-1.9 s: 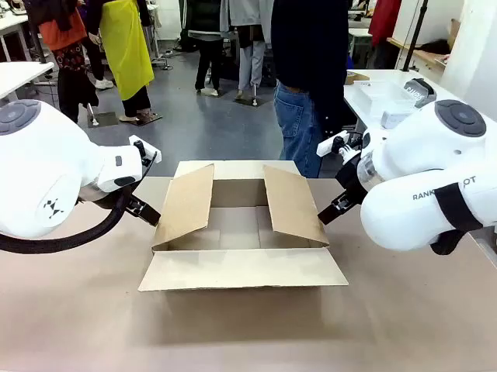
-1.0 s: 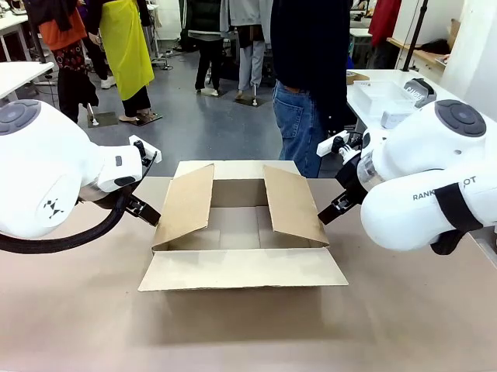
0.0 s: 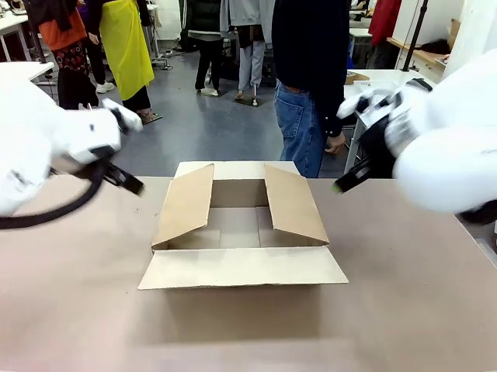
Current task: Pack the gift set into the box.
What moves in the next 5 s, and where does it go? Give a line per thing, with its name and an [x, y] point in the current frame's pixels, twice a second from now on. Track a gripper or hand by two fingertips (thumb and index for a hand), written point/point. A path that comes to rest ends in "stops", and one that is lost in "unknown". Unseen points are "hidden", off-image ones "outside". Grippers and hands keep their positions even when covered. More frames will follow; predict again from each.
small white box: hidden hidden [400, 119] [400, 119] [400, 119] hidden [383, 105] stops
hand on the left: [325, 151]/[335, 153] [336, 134]/[345, 136] [347, 117]/[355, 118] [375, 108]/[383, 110] [407, 101]/[415, 104] [402, 94]/[409, 94] [394, 94]/[402, 93] outside outside [401, 86]/[410, 85] [382, 95]/[391, 95]
robot's left gripper: [143, 198]/[115, 181] [55, 165]/[38, 163] outside outside outside [104, 222]/[98, 221] [103, 209]/[93, 211] [204, 181]/[163, 185] [205, 177]/[163, 184] [223, 184]/[180, 192] [234, 186]/[193, 193]
robot's right gripper: [358, 173]/[332, 191] [453, 166]/[433, 157] outside outside outside/[485, 149] [346, 188]/[315, 187] [366, 175]/[335, 170] stops

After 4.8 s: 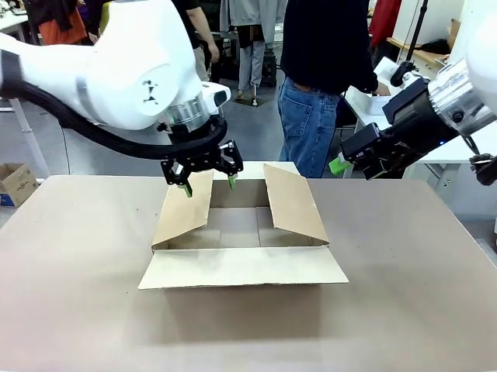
robot's left gripper: [233, 187]/[193, 193] [231, 197]/[191, 198] [222, 195]/[184, 189] [220, 197]/[182, 192] [205, 192]/[167, 186] [184, 181]/[143, 180] [146, 174]/[105, 181] [135, 192]/[99, 204] stops
robot's right gripper: [365, 177]/[333, 169] [365, 177]/[333, 169] [365, 177]/[333, 169] [365, 177]/[333, 169] [365, 177]/[333, 169] [365, 177]/[333, 169] [365, 177]/[333, 169] [365, 177]/[333, 169] [362, 176]/[330, 169] [276, 178]/[235, 195] [280, 183]/[240, 199]

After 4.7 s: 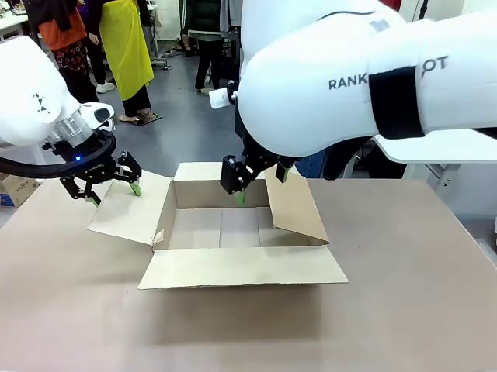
white perforated plastic basket: hidden hidden hidden hidden hidden hidden [333, 98] [320, 105] [308, 108] [275, 108] [243, 161]
gray pouch with black zipper: hidden hidden hidden hidden hidden hidden [334, 98] [328, 99] [318, 102] [291, 103] [261, 155]
small white box: hidden hidden hidden hidden hidden hidden [303, 98] [283, 103] [269, 104] [238, 99] [197, 152]
black pen: hidden hidden hidden hidden hidden hidden hidden hidden hidden [248, 106] [216, 161]
white marker with black cap: hidden hidden hidden hidden hidden hidden hidden hidden hidden [242, 108] [211, 165]
hand on the left: outside outside outside outside outside [352, 66]/[359, 71] [300, 84]/[303, 100] [277, 88]/[275, 105] [265, 88]/[259, 107] [232, 80]/[223, 90] [196, 130]/[178, 141]
hand on the right: outside outside outside outside outside outside [339, 81]/[360, 94] [339, 83]/[355, 96] [338, 88]/[349, 102] [329, 93]/[331, 113] [308, 137]/[311, 158]
robot's right gripper: [281, 182]/[241, 200] [285, 193]/[243, 200] [295, 207]/[256, 206] [305, 200]/[266, 204] [316, 190]/[276, 196] [346, 175]/[305, 178] [386, 191]/[345, 182] [386, 201]/[349, 188] stops

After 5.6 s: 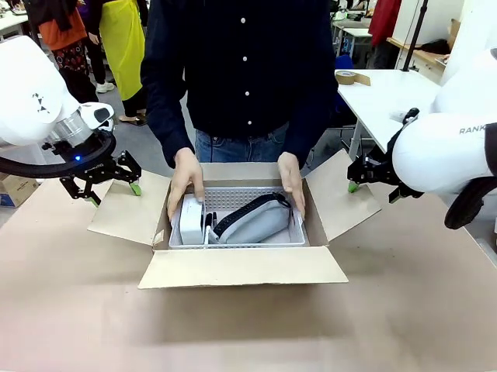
brown cardboard box: [240, 223] [240, 223] [240, 222] [240, 222] [240, 222] [240, 222] [241, 226] [242, 231] [243, 230] [245, 235] [245, 236]
hand on the left: [200, 200]/[170, 219] outside outside outside [188, 174]/[178, 181] [146, 160]/[151, 174] [127, 184]/[138, 204] [116, 218]/[131, 245] [122, 227]/[168, 244] [183, 193]/[177, 209] [210, 179]/[182, 196]
hand on the right: [288, 190]/[303, 218] [289, 179]/[301, 198] [289, 167]/[298, 178] [295, 169]/[300, 181] [297, 170]/[304, 182] [348, 154]/[344, 172] [337, 162]/[341, 180] [308, 177]/[324, 193] [296, 187]/[314, 203] [288, 206]/[305, 221] [281, 206]/[299, 222]
robot's left gripper: [137, 193]/[101, 204] [137, 193]/[101, 204] [134, 184]/[100, 198] [16, 146]/[20, 182] [20, 141]/[22, 176] stops
robot's right gripper: [389, 200]/[351, 188] [389, 200]/[351, 188] [388, 194]/[352, 179] outside [495, 175]/[494, 128] outside stops

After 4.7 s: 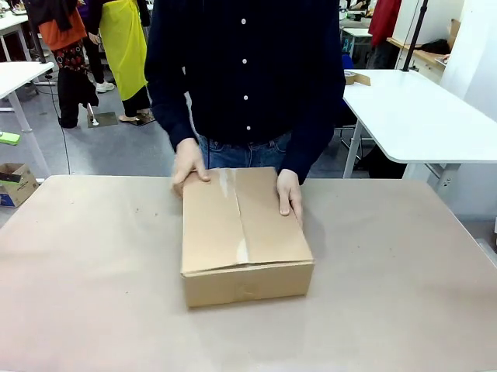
hand on the left: [208, 180]/[181, 195] [211, 179]/[183, 196] [213, 178]/[185, 197] [214, 177]/[186, 197] [214, 177]/[186, 197] [214, 178]/[186, 197] [215, 178]/[186, 197] [215, 178]/[186, 197] [215, 178]/[185, 196] [227, 174]/[205, 188] [260, 163]/[257, 170]
hand on the right: [284, 214]/[301, 229] [279, 200]/[297, 217] [273, 186]/[292, 205] [269, 178]/[290, 198] [269, 178]/[290, 198] [270, 178]/[290, 198] [270, 178]/[290, 198] [270, 178]/[290, 198] [270, 178]/[290, 197] [270, 173]/[285, 189] [271, 160]/[273, 168]
robot's left gripper: [19, 143]/[20, 178] [19, 143]/[20, 178] [67, 147]/[72, 169] [147, 181]/[158, 177] [166, 190]/[176, 178] [196, 213]/[204, 191] [202, 214]/[208, 190] [212, 217]/[213, 188] [217, 228]/[219, 200] stops
robot's right gripper: outside outside [430, 160]/[421, 125] [309, 169]/[298, 158] [301, 170]/[291, 168] [271, 198]/[263, 210] [259, 187]/[258, 209] [251, 203]/[256, 229] stops

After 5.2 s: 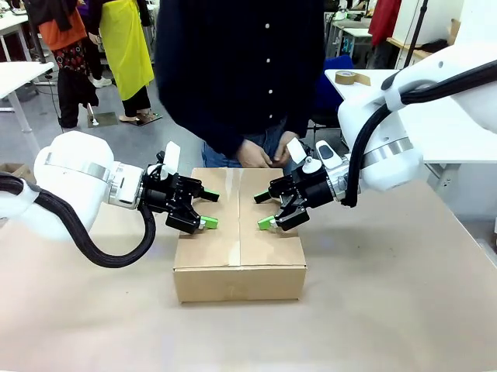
roll of brown tape: [346, 77] [346, 77] [344, 77] [339, 74] [291, 86] [275, 106] [272, 119] [251, 128] [245, 136] stops
hand on the left: [271, 164]/[268, 170] [275, 158]/[278, 162] [292, 136]/[298, 140] [328, 87]/[334, 97] [274, 83]/[276, 92] [253, 90]/[256, 106] [239, 138]/[245, 145] [237, 241]/[233, 247] [236, 281]/[232, 285] [257, 280]/[243, 288] [277, 268]/[251, 291]
hand on the right: [276, 160]/[274, 166] [317, 110]/[321, 109] [340, 78]/[348, 77] [336, 73]/[345, 82] [285, 72]/[290, 81] [277, 91]/[290, 108] [268, 99]/[279, 117] [244, 117]/[257, 136] [238, 131]/[251, 148] [237, 134]/[250, 150] [237, 135]/[250, 151]

